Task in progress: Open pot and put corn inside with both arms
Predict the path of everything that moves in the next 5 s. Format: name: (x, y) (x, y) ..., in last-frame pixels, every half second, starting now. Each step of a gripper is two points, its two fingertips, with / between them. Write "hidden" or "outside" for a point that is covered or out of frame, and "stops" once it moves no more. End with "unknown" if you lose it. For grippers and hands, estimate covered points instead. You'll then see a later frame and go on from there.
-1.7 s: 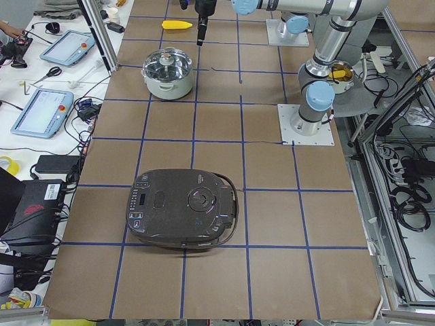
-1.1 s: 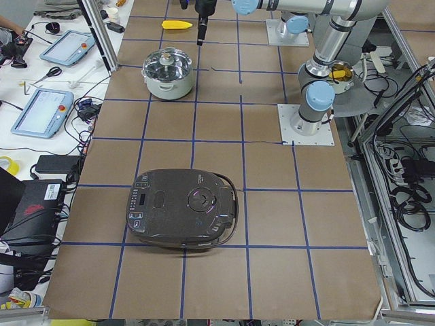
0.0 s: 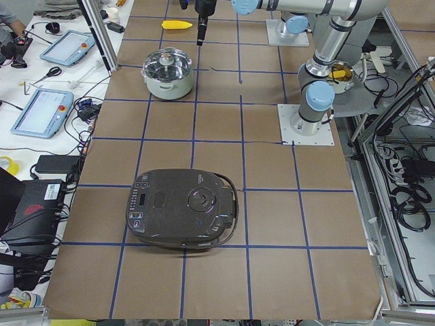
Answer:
glass pot lid: (167, 64) (167, 64) (167, 64) (167, 64) (167, 64) (167, 64) (167, 63) (167, 63) (168, 74) (172, 96) (176, 118)
robot's left gripper: (199, 47)/(200, 34) (192, 47)/(193, 33) (174, 47)/(174, 33) (168, 54)/(168, 41) (165, 57)/(165, 45) (165, 62)/(165, 50) (165, 65)/(166, 54) (166, 64)/(166, 57) (163, 66)/(163, 59) (163, 87)/(164, 80) (175, 120)/(176, 113)
robot's right gripper: outside outside outside outside outside outside (181, 9)/(182, 0) (181, 20)/(181, 12) (178, 27)/(177, 19) (178, 31)/(177, 24) (174, 29)/(173, 26)

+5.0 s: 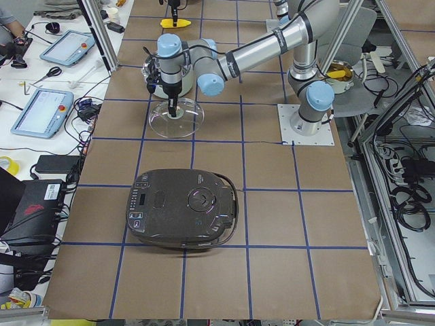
glass pot lid: (176, 118) (185, 131) (191, 140) (192, 141) stops
yellow corn cob: (175, 23) (168, 10) (163, 7) (161, 24) (159, 41) (164, 59) (168, 73) stops
robot's left gripper: (175, 120)/(176, 112) (186, 138)/(186, 130) (190, 140)/(190, 132) (191, 141)/(191, 133) (192, 142)/(192, 134) (193, 143)/(193, 134) (194, 145)/(193, 131) (192, 142)/(192, 127) (189, 121)/(189, 106) (191, 80)/(191, 66) (200, 50)/(199, 37)
robot's right gripper: (174, 30)/(173, 26) (166, 15)/(166, 11) (159, 8)/(160, 4) (156, 26)/(157, 22) (158, 48)/(159, 44) (161, 60)/(161, 57) (164, 63)/(166, 55) (164, 54)/(165, 45) (160, 30)/(163, 22) (167, 6)/outside outside

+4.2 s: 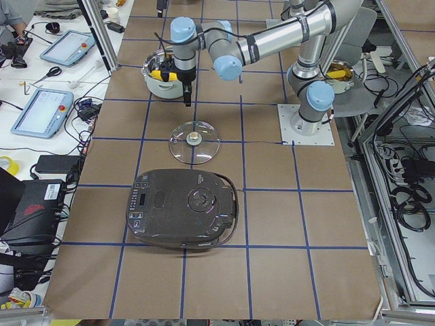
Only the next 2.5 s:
robot's left gripper: (189, 109)/(188, 93) (194, 67)/(193, 54) (201, 48)/(201, 35) stops
robot's right gripper: (160, 22)/(164, 14) outside outside outside outside outside

